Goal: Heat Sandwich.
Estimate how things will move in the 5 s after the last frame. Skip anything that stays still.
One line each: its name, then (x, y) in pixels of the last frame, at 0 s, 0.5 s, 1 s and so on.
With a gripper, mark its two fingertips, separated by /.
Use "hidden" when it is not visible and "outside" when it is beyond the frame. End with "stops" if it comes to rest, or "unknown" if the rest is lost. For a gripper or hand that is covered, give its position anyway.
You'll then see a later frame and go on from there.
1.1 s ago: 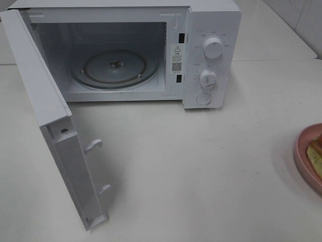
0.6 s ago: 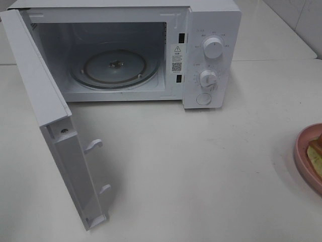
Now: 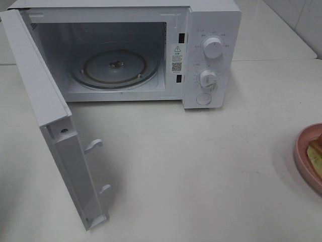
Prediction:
white microwave door: (52, 113) (52, 113) (52, 113) (52, 113) (60, 109) (78, 99) (96, 83) (102, 70) (102, 63) (102, 60) (102, 60)
black robot gripper: outside outside outside outside (29, 79)/(29, 118) (54, 81)/(56, 116) (91, 71)/(101, 101) (123, 59)/(137, 85) (144, 51)/(162, 73) (160, 45)/(182, 64) (164, 48)/(187, 64)

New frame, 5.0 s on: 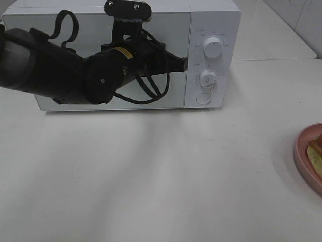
black robot gripper: (164, 48)/(187, 64) (148, 54)/(169, 68) (167, 99)/(172, 117) (127, 126)/(130, 154) (48, 118)/(53, 145) (11, 118)/(17, 142) outside outside outside outside outside

